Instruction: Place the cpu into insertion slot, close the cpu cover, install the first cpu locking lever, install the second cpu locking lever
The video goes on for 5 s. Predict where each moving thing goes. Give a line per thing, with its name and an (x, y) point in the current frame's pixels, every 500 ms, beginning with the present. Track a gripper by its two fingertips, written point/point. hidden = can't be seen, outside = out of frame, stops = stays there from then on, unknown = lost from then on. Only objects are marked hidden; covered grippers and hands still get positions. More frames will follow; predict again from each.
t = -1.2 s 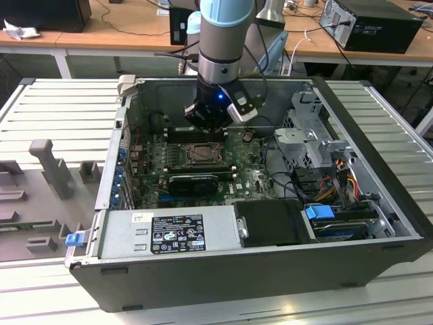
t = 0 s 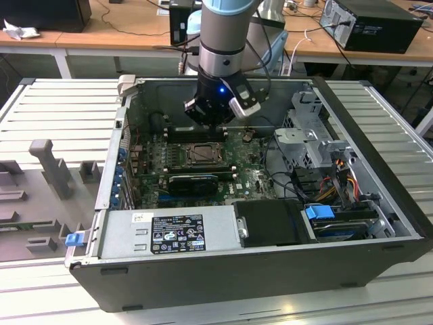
gripper: (211, 137)/(211, 137) (212, 141)/(211, 141) (212, 143)/(212, 143) (212, 143)/(212, 143) (212, 141)/(212, 141) (213, 147)/(213, 147) (214, 153)/(213, 153) (211, 155)/(210, 155) (200, 159)/(200, 159) (198, 161)/(198, 162) (196, 161)/(196, 161)

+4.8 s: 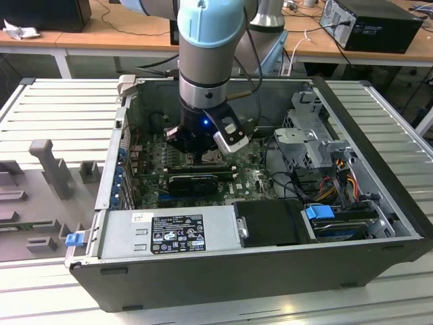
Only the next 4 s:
gripper: (197, 162)/(197, 162) (194, 162)/(194, 162) (191, 166)/(191, 166) (188, 167)/(187, 167) (187, 168)/(187, 168) (187, 169)/(186, 169) (185, 168)/(185, 168) (184, 166)/(184, 166) (183, 165)/(183, 165)

